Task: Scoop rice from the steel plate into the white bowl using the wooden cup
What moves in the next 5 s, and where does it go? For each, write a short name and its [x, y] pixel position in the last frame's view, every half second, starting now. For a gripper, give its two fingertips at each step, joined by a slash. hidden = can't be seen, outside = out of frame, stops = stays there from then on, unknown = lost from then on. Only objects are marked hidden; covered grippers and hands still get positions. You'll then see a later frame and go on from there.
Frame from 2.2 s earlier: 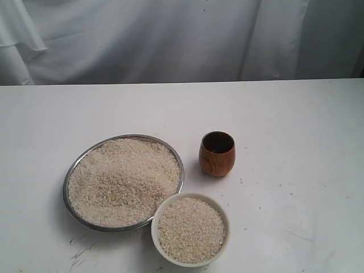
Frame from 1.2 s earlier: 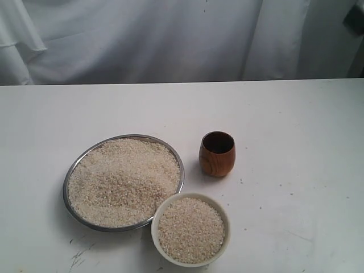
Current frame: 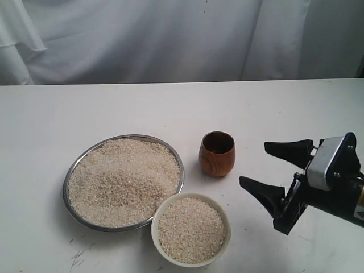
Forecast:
brown wooden cup: [217, 154] [217, 154] [217, 154] [217, 154] [218, 150] [219, 146] [219, 131] [197, 115] [167, 114] [146, 122] [138, 141]
robot's right gripper: [244, 180]/[266, 149] [231, 171]/[258, 136] [219, 170]/[239, 141] [195, 167]/[215, 137] [198, 171]/[220, 145] [202, 163]/[219, 146] [204, 147]/[222, 129] [186, 120]/[198, 86] [186, 113]/[179, 75] [159, 130]/[141, 97] [152, 149]/[128, 123]

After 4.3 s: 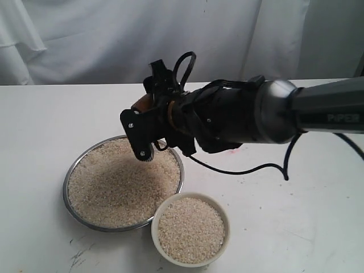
brown wooden cup: [149, 114] [141, 133] [134, 153] [127, 162] hidden hidden [131, 169] [133, 148] [156, 148] [192, 167] [207, 176]
robot's right gripper: [166, 125]/[152, 90] [154, 139]/[131, 112] [150, 160]/[126, 135] [148, 176]/[125, 149] [139, 181]/[120, 152] [132, 188]/[117, 156] [141, 191]/[131, 158] [142, 163]/[130, 128] [161, 158]/[146, 120] [205, 181]/[186, 141] [228, 189]/[202, 152]

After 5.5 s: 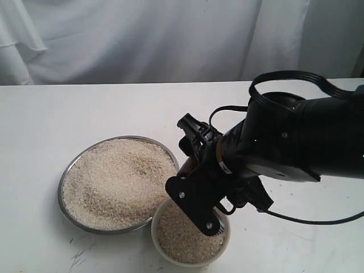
brown wooden cup: [199, 178] [202, 182] [201, 183] [197, 179] [195, 174] [192, 171] [190, 160] [175, 153] [140, 117] [114, 128] [108, 139]
robot's right gripper: [223, 183]/[193, 150] [228, 186]/[195, 156] [228, 189]/[193, 160] [224, 179]/[188, 153] [219, 169]/[180, 148] [219, 162]/[177, 145] [215, 151]/[171, 140] [206, 159]/[168, 137] [157, 130]/[139, 97] [133, 130]/[109, 106] [125, 136]/[95, 120]

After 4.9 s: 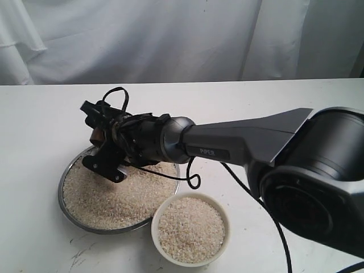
brown wooden cup: [108, 136] [108, 150] [108, 164] hidden [129, 163] [132, 146] [158, 156] [184, 166] [209, 176] [205, 181] [200, 185]
robot's right gripper: [128, 133]/[98, 116] [131, 157]/[101, 142] [128, 173]/[100, 152] [130, 177]/[109, 151] [142, 174]/[119, 148] [151, 159]/[127, 131] [169, 154]/[147, 124] [221, 170]/[192, 142] [238, 186]/[204, 159] [229, 178]/[193, 155] [223, 180]/[185, 158]

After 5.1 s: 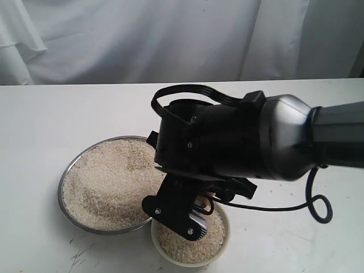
brown wooden cup: [199, 186] hidden hidden [199, 159] [197, 158] hidden hidden [118, 157] [111, 169] [129, 162] [154, 147]
robot's right gripper: [222, 179]/[184, 158] [228, 178]/[187, 160] [227, 167]/[186, 151] [225, 157]/[181, 144] [222, 152]/[176, 142] [217, 167]/[181, 143] [168, 124]/[142, 100] [138, 154]/[105, 140] [131, 175]/[103, 152] [141, 166]/[117, 139] [172, 149]/[147, 121]

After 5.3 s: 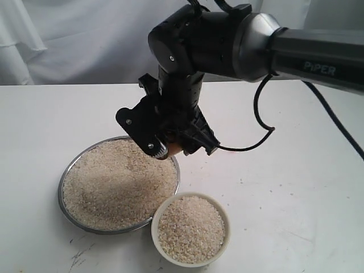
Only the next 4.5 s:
brown wooden cup: [168, 138] [196, 161] [204, 179] hidden hidden [197, 160] [194, 122] [192, 83] [206, 78] [218, 47]
robot's right gripper: [189, 149]/[162, 121] [223, 166]/[191, 140] [232, 177]/[196, 154] [231, 175]/[192, 157] [221, 172]/[179, 158] [222, 170]/[178, 158] [211, 178]/[188, 141] [186, 112]/[200, 80] [185, 107]/[204, 87] [201, 62]/[226, 46]

